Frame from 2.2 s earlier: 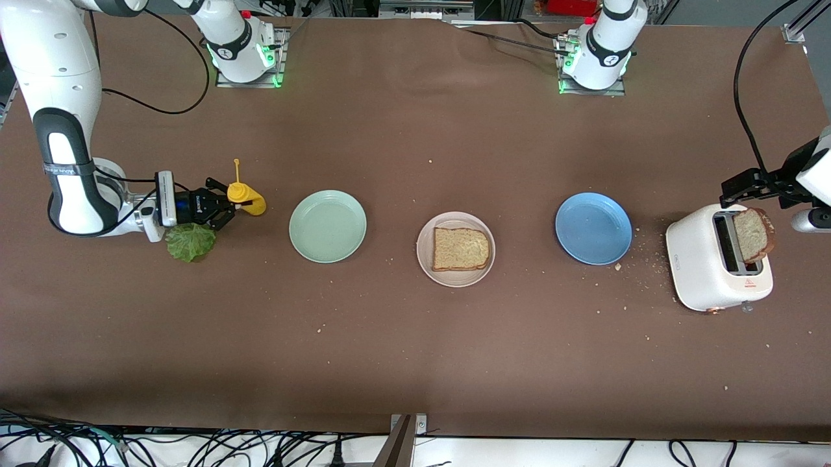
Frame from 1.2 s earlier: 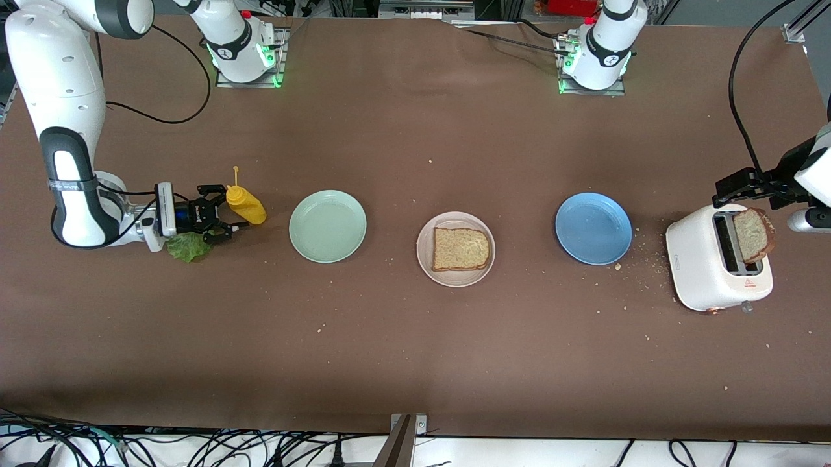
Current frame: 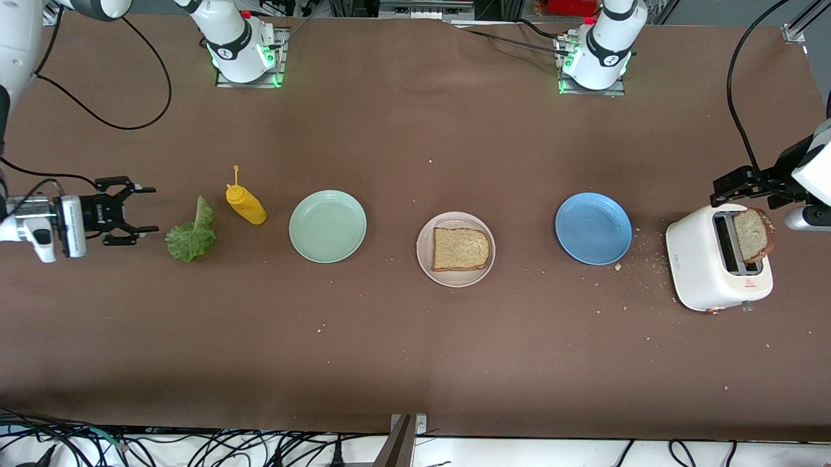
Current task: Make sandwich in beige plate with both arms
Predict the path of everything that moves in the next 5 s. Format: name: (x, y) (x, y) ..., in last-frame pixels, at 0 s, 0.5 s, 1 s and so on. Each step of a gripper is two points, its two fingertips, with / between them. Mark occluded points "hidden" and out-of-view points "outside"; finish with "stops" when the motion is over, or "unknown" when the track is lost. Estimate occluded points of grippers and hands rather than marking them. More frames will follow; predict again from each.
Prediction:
green lettuce leaf: (192, 236) (192, 236) (192, 236) (192, 236) (192, 236) (193, 236) (193, 236) (191, 234) (188, 232) (180, 222) (221, 212)
robot's left gripper: (714, 202)/(767, 203) (716, 201)/(769, 203) (718, 201)/(772, 203) (718, 200)/(772, 204) (722, 201)/(776, 203) (727, 201)/(779, 203) stops
robot's right gripper: (161, 226)/(158, 191) (93, 210)/(106, 178) (75, 210)/(111, 188) (108, 226)/(144, 211) (142, 223)/(176, 216) (165, 226)/(198, 222) (183, 225)/(207, 223) (197, 224)/(199, 224) (192, 220)/(193, 220) (169, 206)/(171, 206) (212, 192)/(213, 191)

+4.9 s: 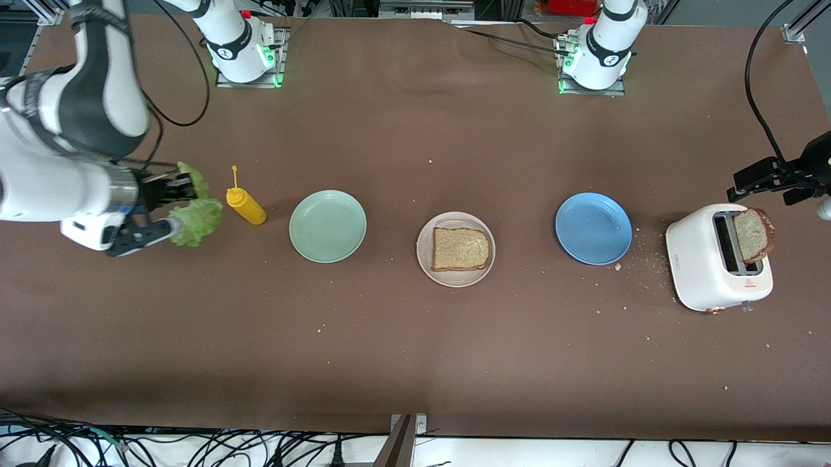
green lettuce leaf: (193, 214) (311, 208) (379, 222) (448, 236) (459, 246) (465, 256) stops
robot's left gripper: (730, 196)/(783, 199) (731, 196)/(783, 199) (731, 196)/(784, 199) (731, 196)/(783, 199) (732, 196)/(784, 199) (732, 196)/(784, 199) (733, 196)/(785, 199) (732, 197)/(784, 199) (728, 200)/(779, 203) (726, 202)/(777, 204) (739, 212)/(791, 213)
robot's right gripper: (190, 195)/(192, 194) (304, 180)/(305, 179) (388, 196)/(389, 195) (440, 217)/(441, 216) (449, 235)/(450, 234) (450, 240)/(454, 235) (446, 247)/(462, 227) (404, 242)/(432, 216) (314, 232)/(352, 206) (218, 217)/(263, 199) (153, 211)/(201, 200)

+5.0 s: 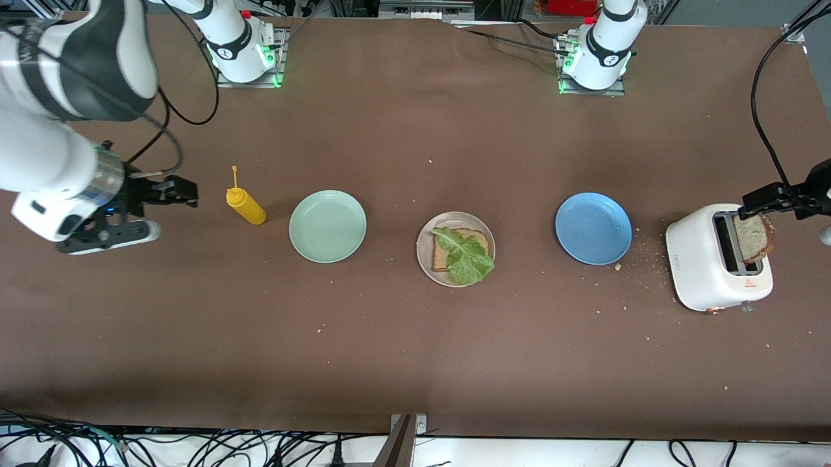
slice of bread: (753, 235) (753, 235) (753, 235) (753, 235) (762, 235) (781, 235) (785, 234) (714, 234) (602, 237) (544, 240) (518, 240)
robot's left gripper: (741, 214)/(794, 214) (768, 231)/(817, 230) (759, 242)/(803, 240) (754, 240)/(795, 238) (756, 238)/(772, 237) (777, 238)/(782, 238) (817, 229)/(821, 229) (730, 231)/(734, 231) (604, 237)/(607, 238) (555, 246)/(557, 247) (532, 244)/(533, 245)
robot's right gripper: (146, 211)/(195, 202) (107, 221)/(155, 216) (103, 235)/(149, 231) (106, 229)/(152, 227) (110, 224)/(155, 225) stops

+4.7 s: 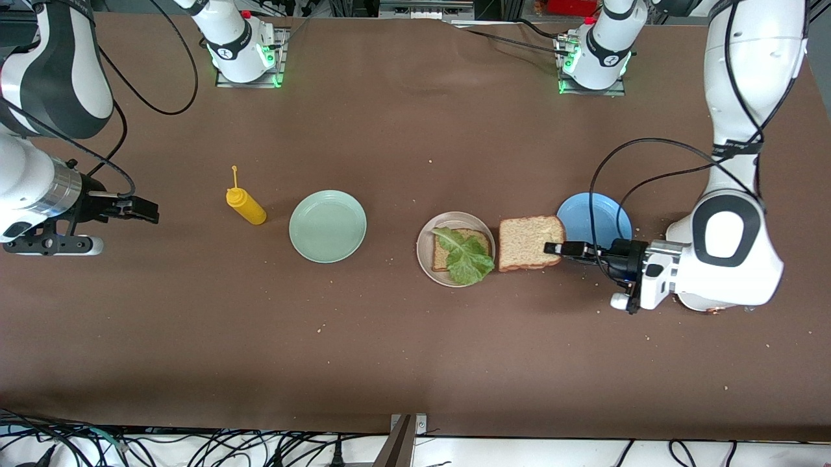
slice of bread: (531, 243) (507, 238) (482, 235) (461, 240) (463, 244) stops
robot's left gripper: (545, 247)/(546, 247) (521, 240)/(521, 240) (493, 240)/(494, 241) (474, 242)/(475, 243) (475, 246)/(477, 249) (484, 249)/(493, 258) (501, 268)/(512, 277) (536, 277)/(552, 285) (592, 272)/(616, 280) (651, 256)/(686, 262) (691, 231)/(736, 236)

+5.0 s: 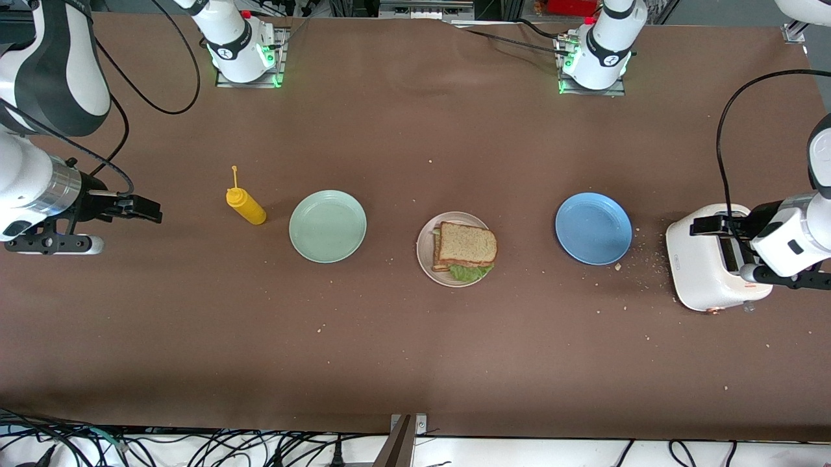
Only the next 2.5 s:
robot's left gripper: (693, 229)/(738, 235) (719, 213)/(769, 214) (733, 159)/(788, 159) (723, 146)/(779, 147) (724, 150)/(780, 151) (723, 157)/(779, 159)
robot's right gripper: (113, 218)/(158, 218) (110, 216)/(155, 217) (110, 215)/(155, 216) (110, 215)/(155, 216) (106, 205)/(152, 207) (97, 191)/(145, 193)

